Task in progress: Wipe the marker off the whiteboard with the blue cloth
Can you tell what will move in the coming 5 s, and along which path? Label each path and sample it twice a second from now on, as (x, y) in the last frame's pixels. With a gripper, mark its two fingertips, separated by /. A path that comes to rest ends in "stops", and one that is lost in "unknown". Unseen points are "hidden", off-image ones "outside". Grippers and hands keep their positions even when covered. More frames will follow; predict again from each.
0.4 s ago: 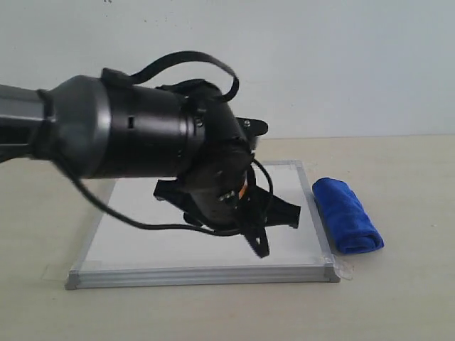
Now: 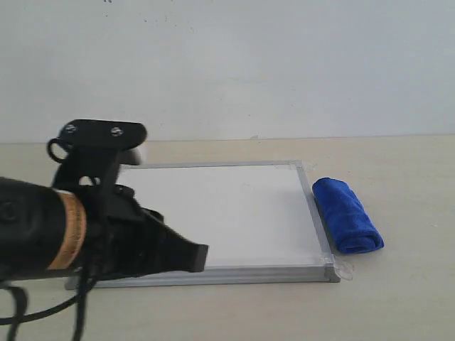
robot's left gripper: (160, 236)/(173, 239) (60, 229)/(63, 229) outside outside outside outside outside outside outside outside outside

